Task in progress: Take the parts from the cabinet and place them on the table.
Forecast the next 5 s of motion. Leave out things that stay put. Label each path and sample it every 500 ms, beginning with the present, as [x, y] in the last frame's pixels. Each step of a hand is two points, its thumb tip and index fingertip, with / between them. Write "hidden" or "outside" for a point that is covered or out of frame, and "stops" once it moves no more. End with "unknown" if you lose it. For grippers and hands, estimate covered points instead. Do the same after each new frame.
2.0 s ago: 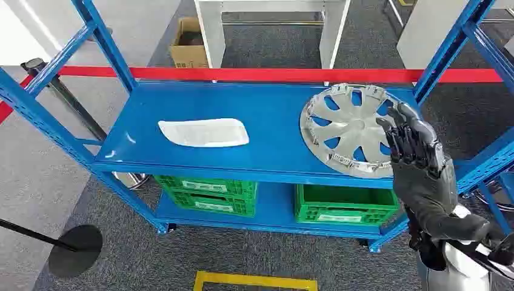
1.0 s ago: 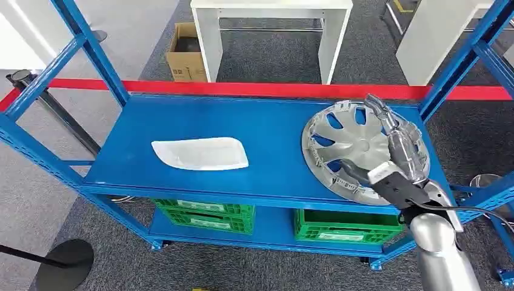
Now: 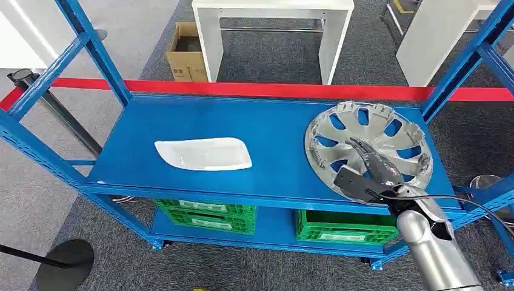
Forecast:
gray plastic hubcap: [369, 153] [369, 153] [368, 153] [364, 152] [362, 153] [366, 151] [371, 149] [335, 129] [275, 210] [248, 261] [252, 248]
right robot hand: [347, 178]/[347, 141] [357, 198]/[356, 155] [356, 206]/[351, 167] [346, 200]/[339, 173] [343, 194]/[340, 179] [351, 188]/[351, 169] [360, 182]/[363, 158] [375, 193]/[372, 164] [364, 217]/[364, 195] [353, 229]/[357, 211] [353, 227]/[358, 209]

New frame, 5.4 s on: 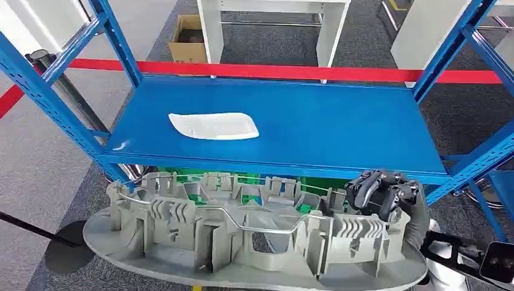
gray plastic hubcap: [255, 237] [273, 236] [286, 236] [275, 236] [269, 235] [276, 233] [282, 218] [280, 199] [281, 199] [297, 204] [310, 213]
right robot hand: [353, 225]/[358, 207] [366, 226]/[370, 208] [375, 226]/[378, 208] [368, 221]/[370, 203] [364, 216]/[366, 197] [371, 210]/[373, 192] [375, 204]/[377, 187] [373, 197]/[374, 179] [371, 199]/[373, 182] [381, 197]/[383, 180] [392, 213]/[394, 197]

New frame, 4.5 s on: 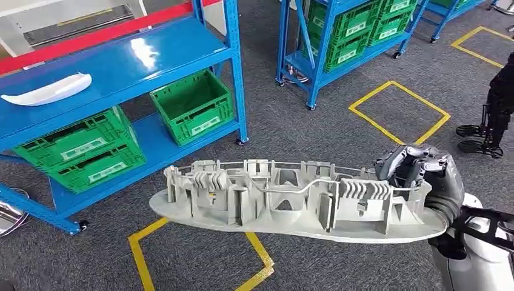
gray plastic hubcap: [297, 204] [310, 213] [317, 221] [325, 228] [332, 235] [337, 235] [335, 232] [337, 232] [334, 228] [330, 227] [320, 224]
right robot hand: [381, 197]/[383, 180] [392, 213]/[394, 197] [405, 218]/[407, 202] [418, 224]/[420, 207] [428, 228]/[430, 210] [428, 228]/[430, 210] [424, 226]/[427, 207] [421, 224]/[423, 207] [418, 222]/[419, 204] [414, 222]/[415, 204] [405, 221]/[407, 203]

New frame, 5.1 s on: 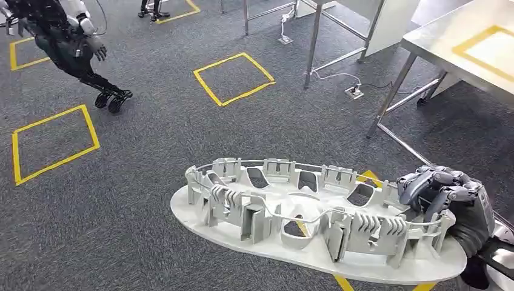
gray plastic hubcap: [318, 223] [314, 225] [309, 223] [304, 221] [298, 218] [292, 214] [286, 211] stops
right robot hand: [403, 220]/[405, 203] [400, 221]/[402, 203] [398, 218]/[399, 200] [395, 212]/[397, 194] [391, 208]/[392, 191] [385, 206]/[387, 188] [379, 203]/[381, 185] stops

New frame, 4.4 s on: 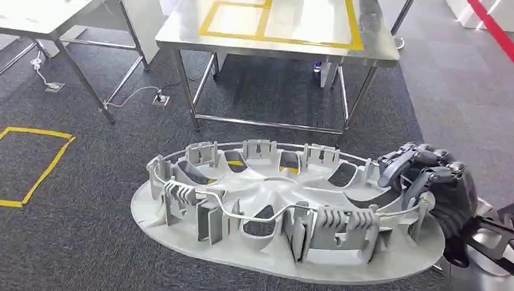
gray plastic hubcap: [287, 213] [286, 214] [286, 215] [285, 215] [284, 215] [282, 215] [278, 214] [272, 219] [271, 220] [273, 213] [286, 211]
right robot hand: [381, 203]/[383, 185] [381, 205]/[382, 187] [380, 207]/[382, 189] [379, 208]/[381, 190] [378, 208]/[380, 191] [377, 209]/[379, 191] [370, 211]/[372, 194] [364, 216]/[365, 198] [365, 215]/[366, 197] [376, 208]/[375, 189] [378, 204]/[377, 185]

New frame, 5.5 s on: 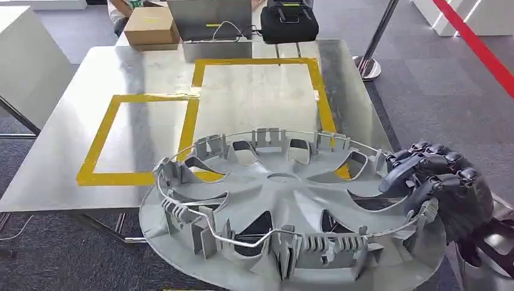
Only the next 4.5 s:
gray plastic hubcap: [292, 211] [291, 208] [290, 204] [309, 189] [341, 167] [316, 150] [276, 136] [251, 137] [243, 144] [243, 145]
right robot hand: [382, 208]/[381, 189] [379, 206]/[378, 187] [376, 204]/[374, 186] [373, 199]/[371, 177] [371, 191]/[368, 163] [331, 180]/[326, 155] [281, 167]/[274, 149] [255, 168]/[246, 150] [248, 168]/[234, 145] [271, 140]/[268, 93]

